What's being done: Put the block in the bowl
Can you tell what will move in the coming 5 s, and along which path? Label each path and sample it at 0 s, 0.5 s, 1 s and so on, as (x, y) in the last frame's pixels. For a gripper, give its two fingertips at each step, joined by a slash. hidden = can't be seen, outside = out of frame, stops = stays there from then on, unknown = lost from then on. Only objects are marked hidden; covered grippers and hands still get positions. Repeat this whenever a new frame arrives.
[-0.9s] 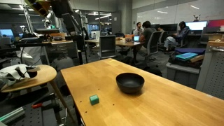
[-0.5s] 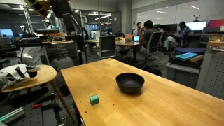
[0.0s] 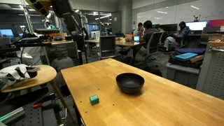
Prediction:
green block: (94, 100) (94, 100) (94, 100) (94, 100) (94, 100) (94, 100) (94, 100) (94, 100) (95, 94) (100, 85) (111, 77)
gripper: (77, 40)/(76, 41) (87, 42)/(83, 41) (95, 56)/(88, 52) (98, 70)/(90, 64) (98, 80)/(93, 74) (95, 91)/(91, 84) (94, 101)/(91, 92) (94, 103)/(93, 99) (94, 99)/(93, 95) (99, 87)/(97, 85) (115, 77)/(111, 75)

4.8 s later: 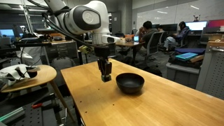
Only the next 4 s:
green block: (106, 78) (118, 76) (129, 74) (131, 74) (128, 78) (127, 83) (126, 85) stops
gripper: (107, 81)/(104, 79) (127, 73)/(122, 71) (138, 77)/(132, 74) (134, 77)/(128, 74) (131, 81)/(126, 78) (130, 86)/(125, 83) (135, 83)/(123, 77) (140, 65)/(127, 61) (145, 57)/(131, 54)

